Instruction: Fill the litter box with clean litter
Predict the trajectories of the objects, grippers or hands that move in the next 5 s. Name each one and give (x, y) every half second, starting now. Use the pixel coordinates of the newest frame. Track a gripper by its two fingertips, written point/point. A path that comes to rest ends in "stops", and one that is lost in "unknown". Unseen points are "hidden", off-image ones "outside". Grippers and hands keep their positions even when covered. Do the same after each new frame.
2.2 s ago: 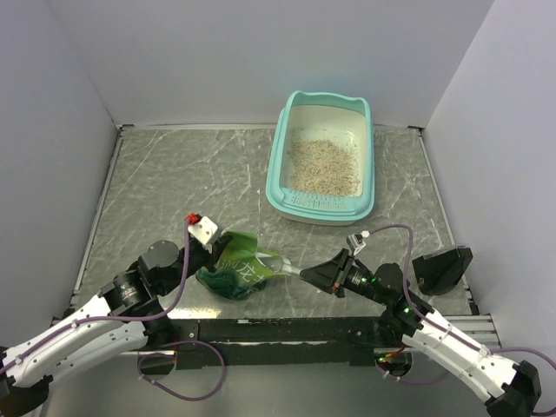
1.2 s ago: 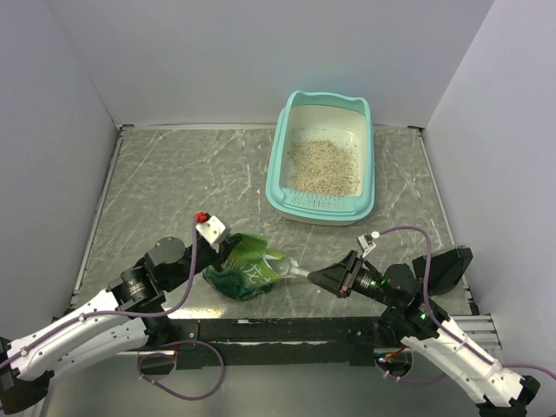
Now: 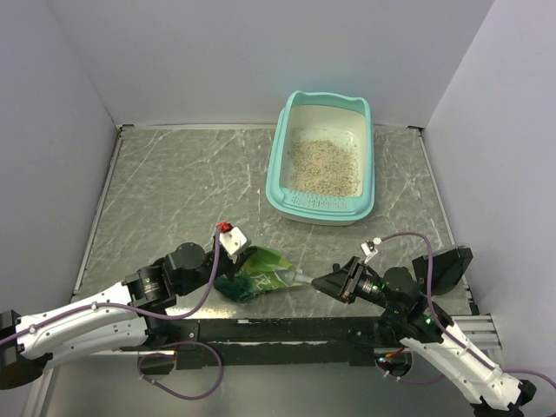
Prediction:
green litter bag: (254, 274) (256, 275) (259, 275) (260, 276) (263, 277) (260, 276) (244, 270) (228, 265) stops
clear plastic scoop: (289, 276) (294, 277) (302, 276) (307, 277) (310, 277) (305, 273) (286, 263) (267, 259) (267, 265) (279, 266) (271, 265)
robot's left gripper: (255, 249)/(255, 249) (255, 249)/(255, 249) (255, 249)/(255, 249) (255, 249)/(255, 249) (255, 250)/(255, 250) (246, 246)/(246, 246) (220, 234)/(220, 234) (210, 224)/(210, 224) (229, 236)/(229, 236) (222, 233)/(222, 233) (222, 232)/(222, 232)
robot's right gripper: (312, 282)/(314, 284) (318, 283)/(320, 286) (326, 283)/(328, 286) (332, 284)/(334, 286) (338, 285)/(340, 287) (334, 282)/(335, 285) (313, 271)/(313, 272) (288, 261)/(288, 263) (295, 271)/(295, 273) (308, 273)/(309, 275) (297, 269)/(300, 271)

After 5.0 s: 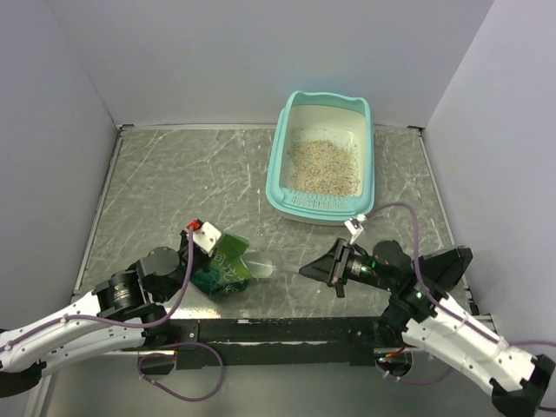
clear plastic scoop: (272, 265) (252, 262) (233, 262) (229, 263) (236, 266) (248, 267) (258, 267) (267, 267) (271, 269) (276, 274) (280, 276)
robot's right gripper: (299, 270)/(302, 271) (268, 256)/(273, 256) (239, 257)/(246, 256) (238, 269)/(244, 269) (256, 273)/(259, 274) (268, 275)/(270, 276) (283, 274)/(284, 275) (294, 276)/(295, 277) (294, 277)/(296, 278) (302, 283)/(303, 285) (309, 286)/(310, 288)

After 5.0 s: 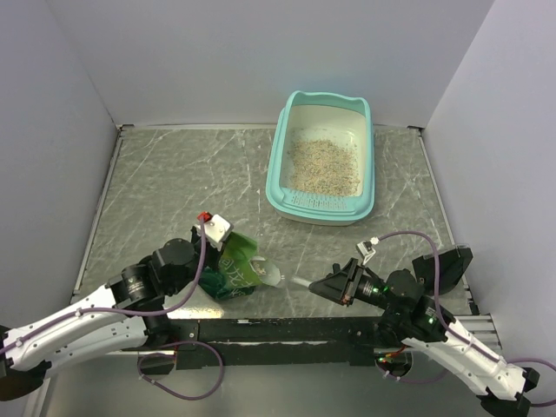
clear plastic scoop: (281, 276) (283, 276) (285, 275) (288, 272) (292, 251) (295, 211) (329, 167) (333, 165) (337, 162) (308, 191) (296, 249)
robot's left gripper: (229, 235)/(229, 235) (226, 233)/(226, 233) (220, 230)/(220, 230) (216, 228)/(216, 228) stops
robot's right gripper: (309, 286)/(310, 288) (313, 287)/(314, 289) (316, 286)/(317, 288) (321, 284)/(322, 285) (326, 269)/(326, 271) (318, 233)/(318, 236) (336, 185)/(339, 190) (339, 154)/(346, 157) (339, 159)/(346, 160) (327, 195)/(333, 194) (325, 252)/(330, 249)

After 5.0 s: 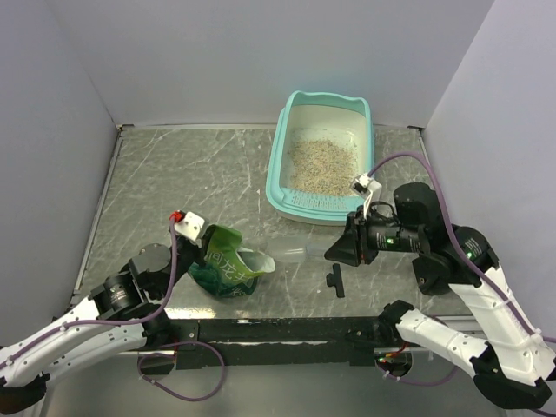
clear plastic scoop: (295, 251) (279, 258) (261, 262) (254, 258) (240, 263) (235, 265) (233, 267) (236, 268) (253, 268) (265, 267) (273, 274)
robot's left gripper: (213, 227)/(213, 227) (214, 227)/(214, 227) (222, 230)/(222, 230) (219, 231)/(219, 231) (216, 232)/(216, 232) (217, 233)/(217, 233) (221, 237)/(221, 237) (220, 237)/(220, 237) (217, 234)/(217, 234) (225, 236)/(225, 236) (237, 241)/(237, 241)
robot's right gripper: (325, 254)/(330, 250) (308, 259)/(313, 256) (279, 257)/(285, 257) (259, 245)/(266, 246) (246, 255)/(253, 256) (247, 269)/(253, 271) (251, 272)/(254, 274) (253, 273)/(254, 274) (274, 277)/(274, 278) (289, 277)/(290, 277) (299, 282)/(299, 283)

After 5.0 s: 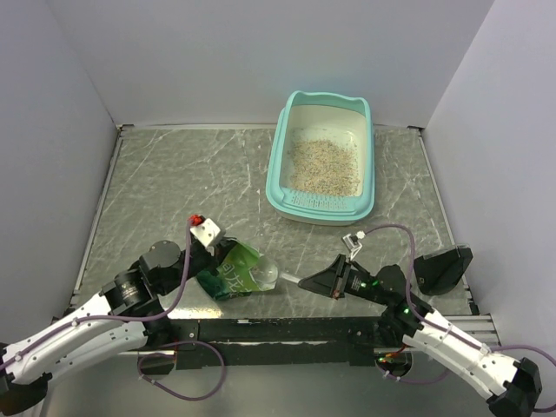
green litter bag: (233, 270) (233, 270) (233, 270) (233, 270) (232, 269) (231, 268) (230, 268) (229, 267) (228, 266) (225, 263) (221, 261)
clear plastic scoop: (273, 274) (278, 280) (282, 282) (288, 273) (297, 247) (305, 222) (318, 189) (326, 169) (327, 169) (321, 176) (264, 193)
robot's left gripper: (237, 241)/(237, 241) (237, 241)/(237, 241) (235, 241)/(235, 241) (232, 239)/(232, 239) (228, 236)/(228, 236) (223, 233)/(223, 233) (221, 234)/(221, 234) (219, 234)/(219, 234) (216, 233)/(216, 233) (203, 228)/(203, 228) (191, 225)/(191, 225)
robot's right gripper: (298, 282)/(299, 282) (304, 289)/(305, 290) (310, 292)/(312, 293) (318, 291)/(319, 293) (326, 280)/(327, 282) (338, 252)/(338, 255) (322, 211)/(324, 215) (339, 164)/(343, 169) (332, 165)/(339, 167) (326, 165)/(334, 164) (267, 181)/(273, 178)

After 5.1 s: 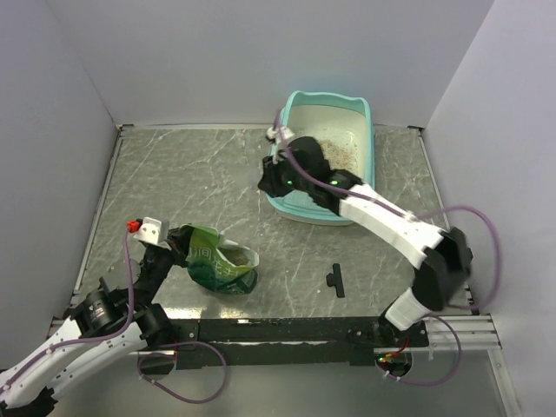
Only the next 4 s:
clear plastic scoop: (258, 195) (252, 214) (259, 218) stops
robot's right gripper: (259, 185)/(265, 182) (239, 203)/(244, 200) (244, 212)/(260, 203) (282, 215)/(302, 195) (278, 274)/(287, 244) (247, 276)/(257, 246) (234, 268)/(244, 239) (227, 268)/(238, 241) (235, 252)/(235, 252)

